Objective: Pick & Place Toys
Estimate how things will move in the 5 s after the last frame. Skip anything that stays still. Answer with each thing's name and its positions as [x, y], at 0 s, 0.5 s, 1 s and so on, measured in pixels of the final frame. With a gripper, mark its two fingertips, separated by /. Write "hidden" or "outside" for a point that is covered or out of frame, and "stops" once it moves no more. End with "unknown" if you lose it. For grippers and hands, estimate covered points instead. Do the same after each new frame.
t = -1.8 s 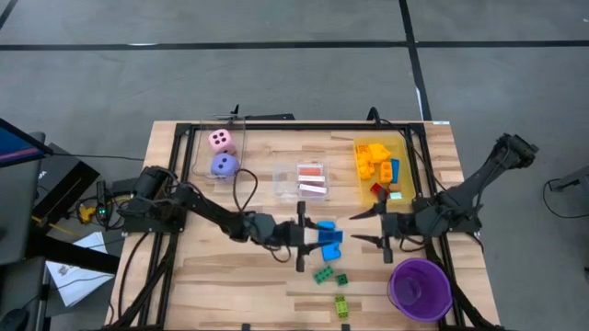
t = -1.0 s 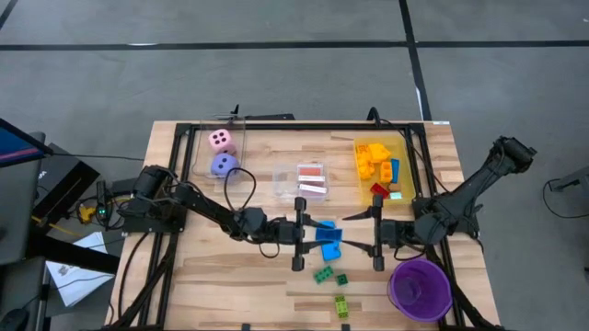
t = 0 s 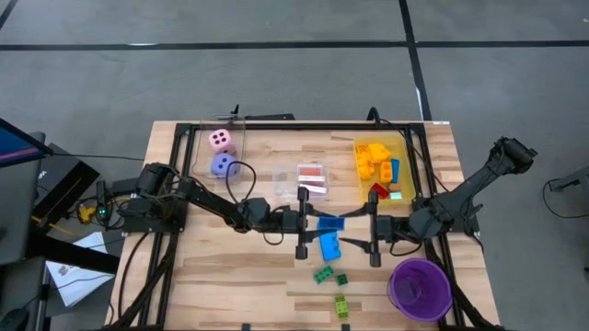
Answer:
small blue block: [331, 223] [331, 224] [331, 225] [340, 212] [357, 196] [375, 184] [393, 172] hidden hidden hidden hidden
robot's left gripper: [336, 217]/[336, 227] [336, 219]/[336, 229] [336, 219]/[336, 233] [334, 203]/[337, 226] [310, 198]/[312, 220] stops
robot's right gripper: [338, 238]/[338, 217] [338, 235]/[338, 219] [336, 231]/[336, 219] [343, 222]/[345, 211] [361, 194]/[366, 186] [385, 174]/[392, 170] [402, 170]/[410, 168] [403, 165]/[412, 163] [401, 156]/[409, 155] [396, 152]/[404, 151] [395, 154]/[404, 152]

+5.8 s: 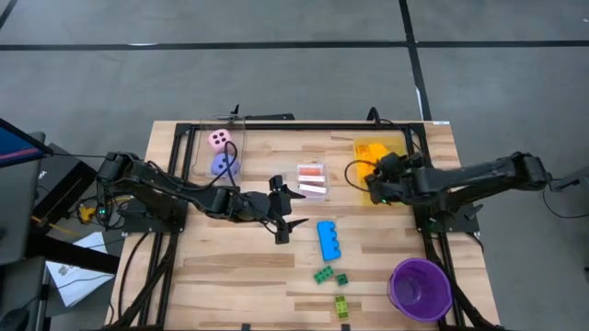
robot's left gripper: [306, 197]/[309, 218] [306, 197]/[309, 218] [306, 198]/[309, 218] [306, 207]/[306, 227] [305, 207]/[305, 228] [294, 174]/[300, 192] [272, 158]/[282, 175] [256, 155]/[268, 171] stops
robot's right gripper: [379, 157]/[391, 152] [354, 201]/[357, 189] [355, 234]/[353, 221] [355, 242]/[352, 229] [338, 224]/[341, 214] [333, 220]/[345, 210] [328, 224]/[342, 215] [322, 236]/[335, 227] [323, 237]/[335, 227] [316, 232]/[328, 221] [324, 236]/[336, 226]

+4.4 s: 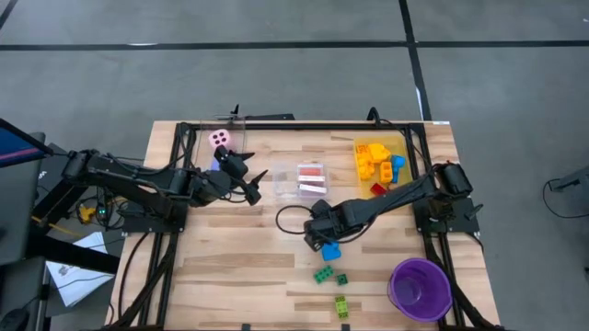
long blue block: [329, 240] [335, 241] [337, 247] [337, 250] [336, 251] [337, 251] [336, 250] [336, 243] [341, 232] [374, 202] [401, 175]
robot's right gripper: [318, 232]/[330, 221] [320, 235]/[333, 226] [327, 243]/[340, 233] [333, 245]/[348, 237] [330, 245]/[346, 240] [333, 246]/[348, 241] [335, 251]/[350, 245] [332, 246]/[347, 240] [333, 237]/[348, 229] [365, 208]/[382, 201] [393, 179]/[410, 175]

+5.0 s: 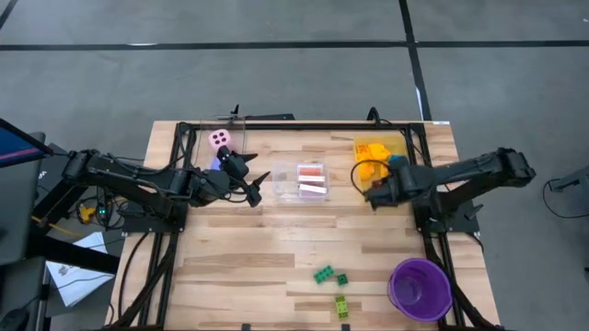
small blue block: [398, 162] hidden hidden [399, 156] [399, 154] [398, 152] [396, 150] stops
robot's left gripper: [259, 155]/[270, 171] [259, 154]/[271, 171] [259, 154]/[271, 171] [259, 154]/[271, 171] [259, 154]/[271, 171] [259, 155]/[271, 171] [259, 155]/[271, 171] [266, 165]/[275, 183] [275, 191]/[278, 211] [281, 221]/[280, 243] [309, 242]/[307, 265]
robot's right gripper: [393, 180]/[410, 176] [399, 172]/[414, 167] [399, 173]/[414, 168] [398, 173]/[413, 168] [398, 172]/[415, 167] [395, 172]/[417, 166] [380, 174]/[402, 167] [362, 202]/[379, 187] [355, 234]/[362, 210] [357, 229]/[363, 203] [352, 224]/[359, 197]

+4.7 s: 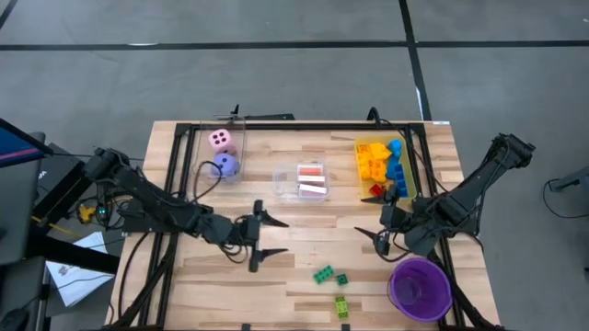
long green brick: [323, 274] [323, 274] [323, 274] [323, 273] [323, 268] [323, 266] [332, 264] [338, 260] [342, 253] [343, 261] [344, 258]
robot's left gripper: [288, 226]/[287, 248] [318, 258]/[315, 280] [331, 262]/[330, 282] [326, 266]/[325, 285] [320, 259]/[320, 278] [320, 262]/[320, 274] [328, 263]/[327, 272] [335, 258]/[335, 267] [342, 250]/[341, 259] [343, 258]/[342, 268] [343, 258]/[342, 268]
robot's right gripper: [355, 227]/[361, 201] [353, 222]/[359, 196] [353, 220]/[359, 193] [353, 220]/[359, 193] [353, 221]/[359, 194] [353, 221]/[359, 194] [353, 237]/[353, 210] [354, 269]/[345, 242] [354, 275]/[345, 249] [342, 269]/[335, 244] [342, 265]/[337, 243]

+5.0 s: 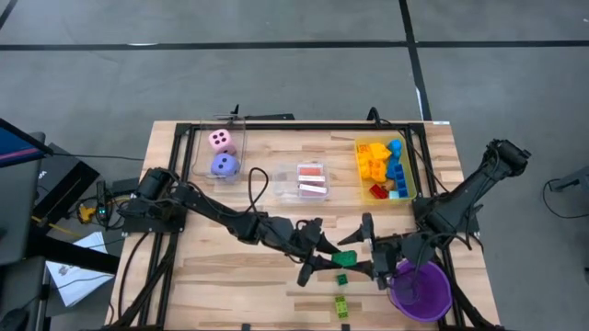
long green brick: [344, 258] [344, 258] [341, 251] [351, 217] [368, 184] hidden hidden hidden hidden hidden hidden
robot's left gripper: [343, 258]/[342, 268] [343, 258]/[342, 268] [341, 255]/[339, 269] [328, 255]/[326, 270] [329, 256]/[326, 269] [321, 259]/[317, 274] stops
robot's right gripper: [342, 265]/[337, 243] [341, 260]/[339, 252] [340, 254]/[339, 247] [347, 220]/[348, 213] [362, 181]/[365, 177] [378, 172]/[383, 169] [375, 182]/[379, 179] [372, 188]/[376, 184] [372, 188]/[376, 184] [372, 186]/[376, 182] [369, 188]/[379, 180]

